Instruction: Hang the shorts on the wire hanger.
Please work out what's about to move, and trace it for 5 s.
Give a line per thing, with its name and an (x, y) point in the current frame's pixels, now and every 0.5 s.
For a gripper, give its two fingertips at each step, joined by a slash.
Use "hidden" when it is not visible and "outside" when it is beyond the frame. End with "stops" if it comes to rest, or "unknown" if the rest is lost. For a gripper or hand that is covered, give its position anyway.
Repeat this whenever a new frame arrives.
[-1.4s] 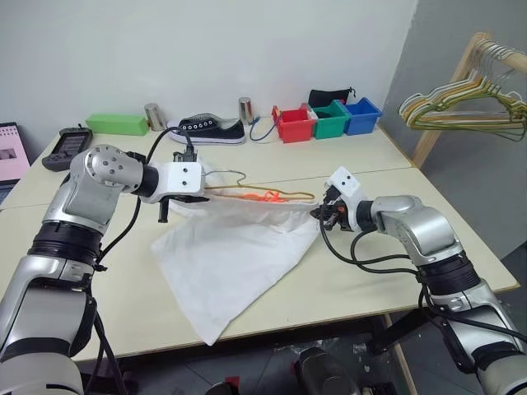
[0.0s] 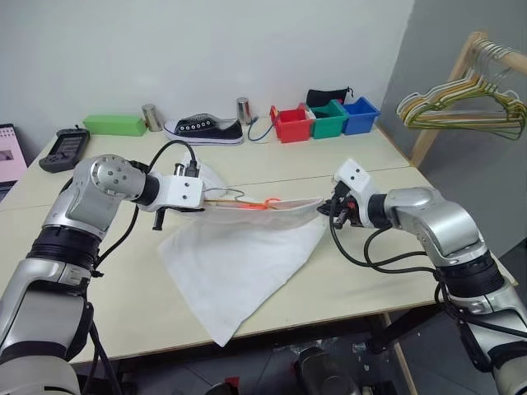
white shorts with orange drawstring: (236, 251) (272, 232) (291, 221) (295, 224) (296, 225) (295, 227) (295, 228) (292, 228) stops
yellow-orange wire hanger: (245, 202) (271, 193) (286, 184) (291, 190) (289, 193) (292, 199) (294, 205) (298, 207) stops
left gripper: (206, 207)/(205, 210) (230, 197)/(229, 201) (246, 191)/(245, 195) (251, 195)/(250, 199) (249, 196)/(249, 200) (248, 177)/(249, 198) (247, 158)/(249, 196) (243, 149)/(246, 190) (237, 151)/(241, 192) (233, 165)/(237, 204) (232, 167)/(237, 206)
right gripper: (319, 206)/(317, 209) (314, 190)/(312, 193) (314, 191)/(312, 195) (326, 193)/(326, 197) (325, 193)/(325, 197) (330, 198)/(330, 202) (335, 202)/(334, 206) (339, 204)/(338, 208) stops

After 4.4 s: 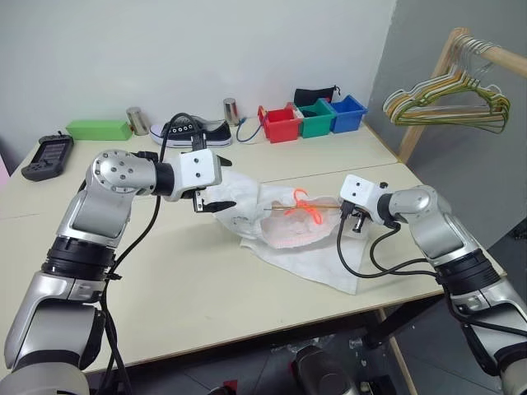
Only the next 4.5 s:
white shorts with orange drawstring: (290, 228) (290, 228) (293, 228) (315, 228) (366, 218) (428, 201) (459, 194) (471, 202) (461, 202) (443, 207)
yellow-orange wire hanger: (300, 208) (300, 210) (298, 204) (327, 192) (398, 173) (481, 151) (516, 144) (520, 157) (502, 147) (486, 142)
left gripper: (233, 165)/(237, 203) (232, 167)/(237, 206) (231, 167)/(237, 206) (249, 168)/(260, 205) (305, 157)/(324, 196) (380, 139)/(404, 181) (415, 121)/(442, 166) (423, 112)/(451, 158) (402, 114)/(428, 157) (342, 131)/(367, 165)
right gripper: (342, 206)/(341, 210) (341, 206)/(340, 210) (344, 210)/(343, 215) (369, 212)/(368, 217) (427, 199)/(425, 203) (498, 176)/(495, 180) (522, 167)/(519, 171) (524, 171)/(519, 175) (513, 147)/(496, 160) (471, 145)/(430, 159)

